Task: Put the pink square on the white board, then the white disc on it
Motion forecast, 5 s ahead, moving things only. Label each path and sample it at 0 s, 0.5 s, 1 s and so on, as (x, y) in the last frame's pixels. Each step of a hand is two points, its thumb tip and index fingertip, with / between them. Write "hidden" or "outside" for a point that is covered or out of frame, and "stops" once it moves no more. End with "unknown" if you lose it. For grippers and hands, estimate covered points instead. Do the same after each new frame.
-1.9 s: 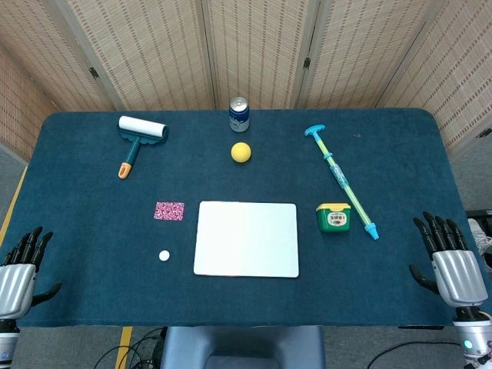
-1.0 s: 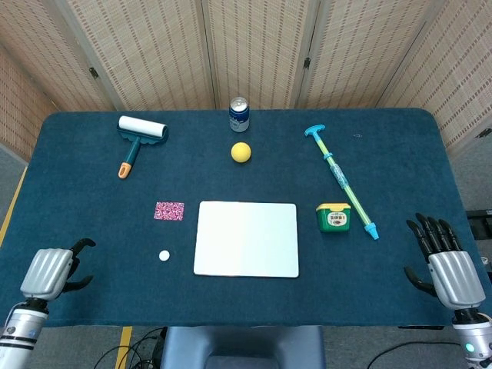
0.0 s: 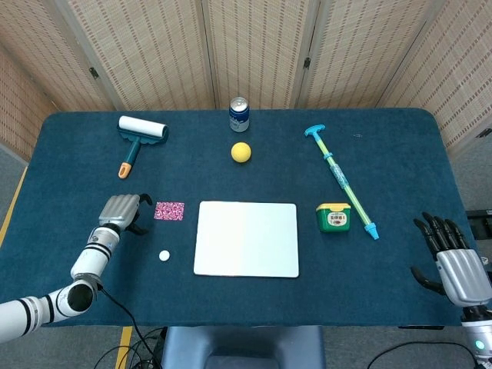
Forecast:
pink patterned card: (169, 211) (169, 211) (169, 211) (169, 211) (169, 212) (169, 213) (175, 215) (204, 227) (233, 244) (239, 243) (240, 241)
left robot hand: (147, 231)/(151, 204) (157, 228)/(162, 201) (166, 225)/(170, 201) (166, 223)/(168, 201) (165, 223)/(167, 202) (164, 224)/(166, 203) (169, 226)/(172, 204) (194, 239)/(199, 215) (223, 256)/(228, 232) (230, 254)/(237, 229) (226, 255)/(234, 227)
right robot hand: (412, 268)/(415, 220) (411, 267)/(414, 219) (413, 266)/(417, 218) (414, 265)/(418, 218) (414, 265)/(418, 218) (412, 266)/(416, 219) (409, 270)/(411, 221) (411, 274)/(414, 225) (434, 278)/(444, 227) (443, 279)/(454, 226) (442, 279)/(453, 227)

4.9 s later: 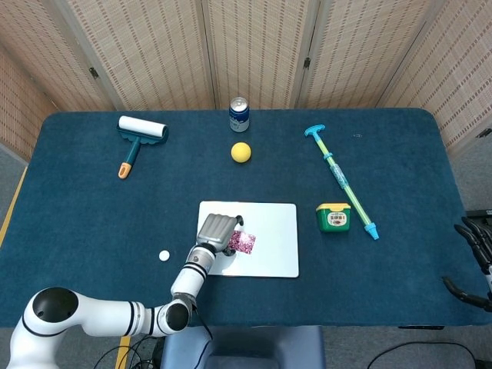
small white disc: (164, 255) (164, 255) (164, 255) (164, 255) (164, 255) (164, 253) (165, 253) (189, 250) (215, 247) (235, 245) (241, 242)
left robot hand: (233, 253)/(242, 224) (196, 262)/(203, 235) (166, 268)/(171, 244) (163, 264)/(165, 248) (165, 263)/(165, 248) (164, 262)/(164, 247) (165, 262)/(165, 247) (188, 258)/(189, 243) (213, 255)/(216, 240) (233, 252)/(237, 238) (237, 250)/(243, 236)
right robot hand: (444, 278)/(455, 225) (436, 283)/(444, 232) (429, 286)/(435, 236) (427, 284)/(433, 234) (427, 283)/(433, 233) (427, 281)/(432, 232) (428, 281)/(434, 231) (435, 280)/(444, 229) (444, 277)/(457, 225) (454, 274)/(470, 221) (457, 274)/(472, 221)

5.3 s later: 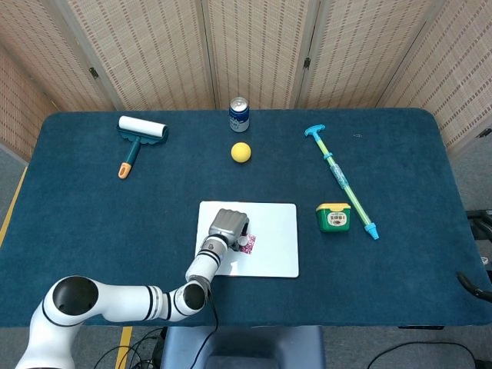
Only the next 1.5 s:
left robot hand: (238, 248)/(244, 234) (233, 250)/(243, 226) (186, 263)/(193, 225) (125, 277)/(125, 225)
right robot hand: (458, 273)/(474, 220) (456, 274)/(471, 221) (446, 276)/(457, 225) (434, 278)/(442, 228)

